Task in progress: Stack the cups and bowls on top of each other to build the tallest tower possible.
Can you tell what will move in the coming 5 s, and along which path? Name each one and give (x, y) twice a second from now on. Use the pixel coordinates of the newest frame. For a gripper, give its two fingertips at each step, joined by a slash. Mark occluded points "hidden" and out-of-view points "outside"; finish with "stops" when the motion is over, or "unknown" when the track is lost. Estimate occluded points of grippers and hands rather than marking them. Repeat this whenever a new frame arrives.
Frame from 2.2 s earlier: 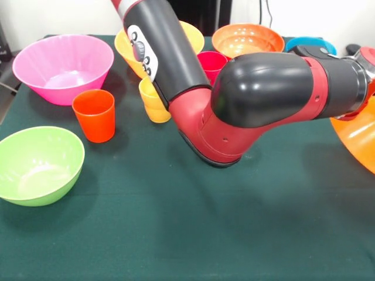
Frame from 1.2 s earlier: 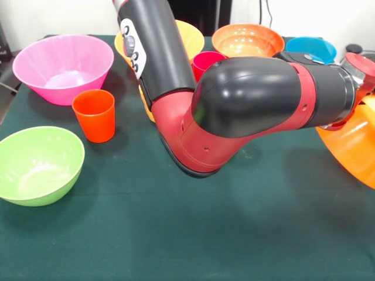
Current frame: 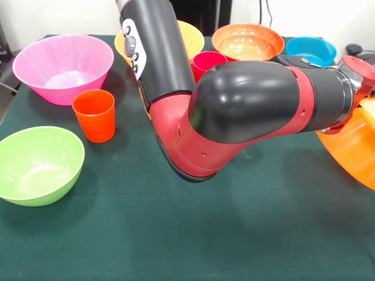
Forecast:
large orange bowl: (367, 138) (364, 139) (364, 140) (364, 140) (364, 141) (364, 142) (361, 144) (356, 146) (350, 148) (343, 146) (332, 143)
gripper: outside outside outside outside outside outside (374, 99)/(374, 99) (372, 103)/(372, 103) (368, 103)/(368, 103) (359, 102)/(359, 102) (343, 97)/(343, 97)

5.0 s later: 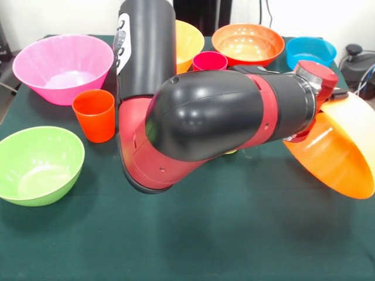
large orange bowl: (332, 143) (330, 141) (328, 139) (324, 139) (322, 140) (319, 145) (313, 153) (309, 157) stops
gripper: (346, 98)/(346, 98) (336, 96)/(336, 96) (327, 96)/(315, 119) (317, 100)/(305, 122) (315, 101)/(303, 123) (310, 111)/(296, 134) (298, 123)/(283, 144) (291, 129)/(276, 149) stops

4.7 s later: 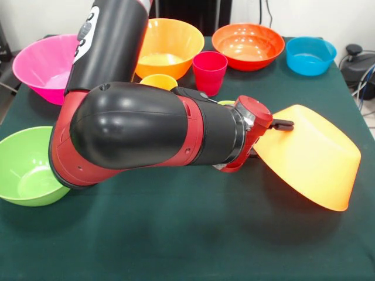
large orange bowl: (309, 157) (308, 157) (307, 157) (307, 158) (306, 160) (306, 160) (305, 161) (302, 161) (297, 162) (292, 166) (292, 168)
gripper: (291, 129)/(276, 149) (290, 130)/(275, 150) (288, 130)/(274, 151) (287, 131)/(273, 152) (287, 134)/(272, 155) (285, 134)/(272, 156) (284, 137)/(271, 160) (279, 137)/(266, 159) (269, 140)/(256, 162) (254, 153)/(241, 171) (251, 151)/(238, 169)

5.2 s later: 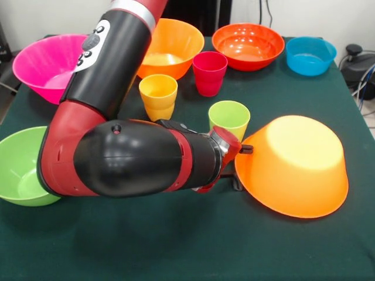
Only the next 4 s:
gripper: (251, 152)/(237, 169) (249, 154)/(236, 170) (248, 162)/(234, 179) (233, 192)/(215, 209) (220, 193)/(202, 210) (227, 186)/(209, 204) (231, 179)/(213, 198) (223, 162)/(206, 181) (208, 121)/(187, 138)

